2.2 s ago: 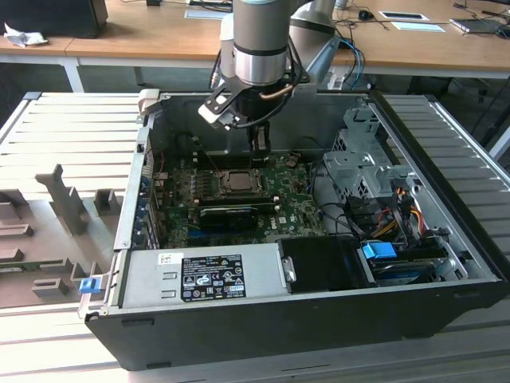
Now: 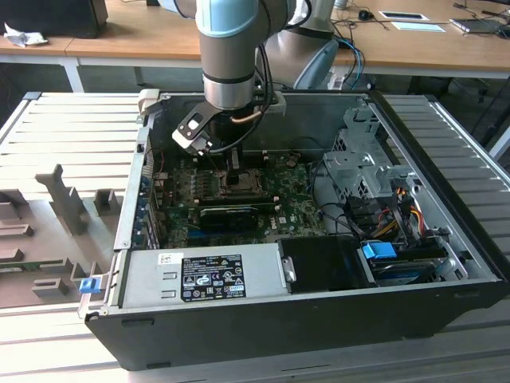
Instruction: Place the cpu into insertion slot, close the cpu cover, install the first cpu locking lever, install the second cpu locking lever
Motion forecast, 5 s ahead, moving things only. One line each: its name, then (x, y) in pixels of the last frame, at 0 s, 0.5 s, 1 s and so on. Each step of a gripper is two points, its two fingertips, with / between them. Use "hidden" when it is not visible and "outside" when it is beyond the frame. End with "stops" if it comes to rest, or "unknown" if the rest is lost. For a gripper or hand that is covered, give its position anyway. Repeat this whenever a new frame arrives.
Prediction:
gripper: (234, 189)/(234, 189) (234, 188)/(234, 188) (238, 187)/(238, 187) (239, 187)/(239, 187) (240, 187)/(240, 187) (240, 184)/(240, 184) (240, 178)/(240, 178) (241, 169)/(241, 169) (241, 159)/(241, 159) (241, 154)/(241, 154) (241, 154)/(241, 154)

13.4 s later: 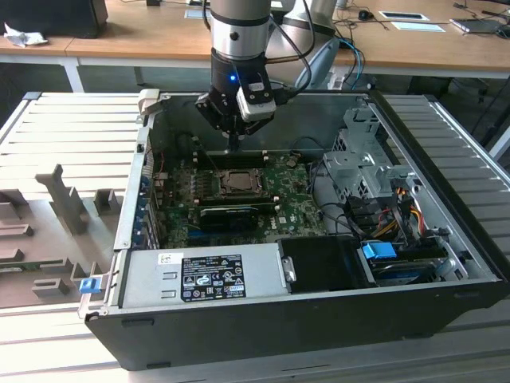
gripper: (235, 155)/(235, 155) (234, 156)/(234, 156) (234, 156)/(234, 156) (234, 157)/(234, 157) (232, 157)/(232, 157) (227, 158)/(227, 158) (225, 159)/(225, 159) (225, 160)/(225, 160) (225, 160)/(224, 161) stops

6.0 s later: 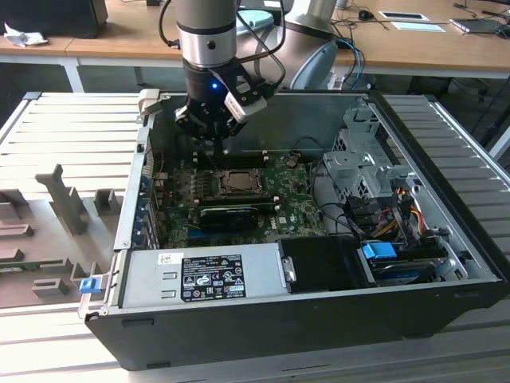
gripper: (219, 161)/(218, 161) (214, 162)/(214, 163) (207, 163)/(207, 163) (205, 163)/(205, 164) (205, 164)/(204, 164) (204, 164)/(204, 164) (204, 164)/(204, 164) (204, 164)/(204, 164) (201, 165)/(201, 165) stops

